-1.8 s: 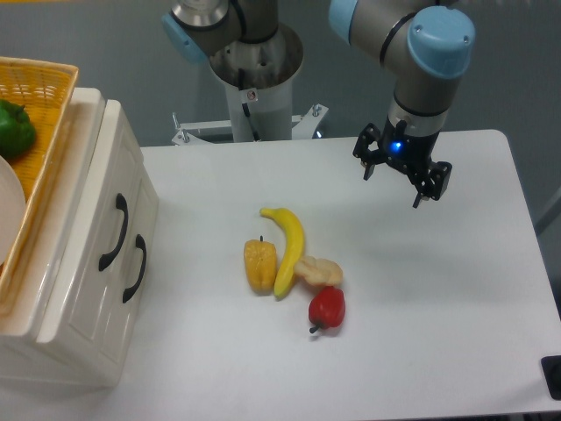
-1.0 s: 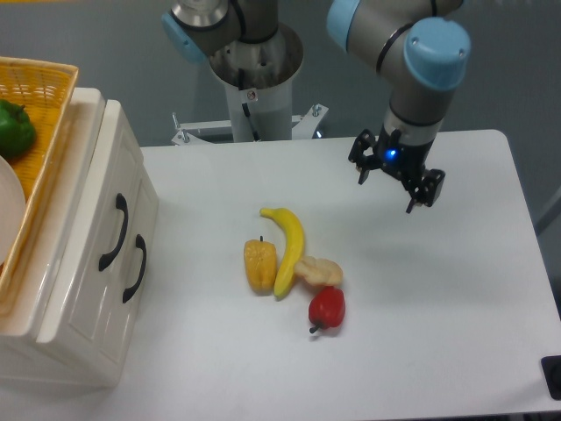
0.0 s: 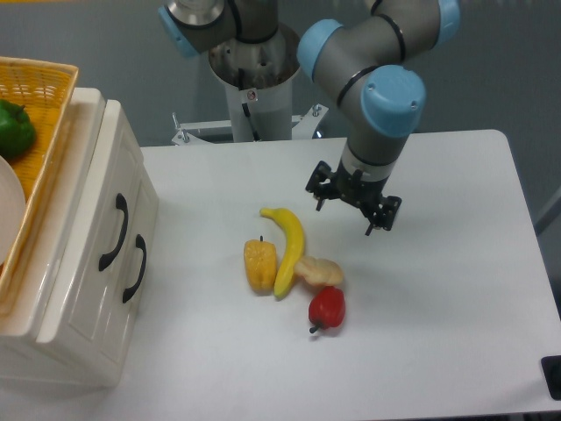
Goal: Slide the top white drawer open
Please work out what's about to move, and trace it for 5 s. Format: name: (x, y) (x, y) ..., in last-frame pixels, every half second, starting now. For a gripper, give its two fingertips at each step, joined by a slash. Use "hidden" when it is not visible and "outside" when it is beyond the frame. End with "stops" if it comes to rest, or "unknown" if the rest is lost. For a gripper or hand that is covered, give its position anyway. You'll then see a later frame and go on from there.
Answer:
gripper: (368, 229)/(323, 206) (334, 233)/(285, 219) (298, 234)/(246, 228) (247, 236)/(193, 230) (214, 235)/(160, 229) (199, 240)/(144, 234) (191, 236)/(137, 230) (180, 236)/(126, 228) (175, 235)/(121, 226) stops

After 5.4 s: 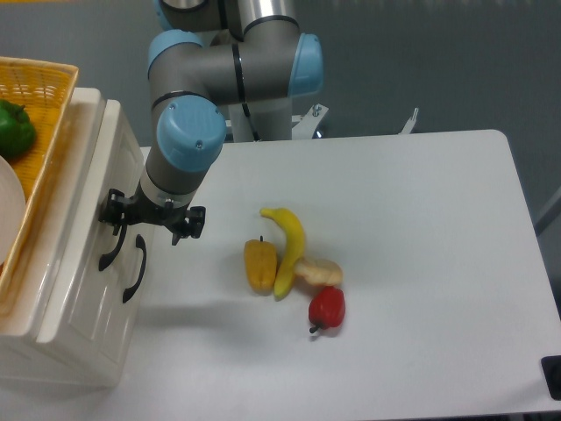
top white drawer: (89, 228) (91, 228) (93, 229) (96, 230) (100, 230) (105, 231) (111, 232) (119, 232) (126, 233) (132, 234) (136, 234)
gripper: (172, 239)/(119, 229) (173, 243)/(120, 234) (178, 243)/(125, 234) (187, 246)/(134, 238) (194, 248)/(141, 238) (205, 250)/(152, 238) (223, 251)/(170, 239) (240, 250)/(188, 240) (258, 250)/(205, 242) (271, 251)/(218, 243) (278, 251)/(226, 244)

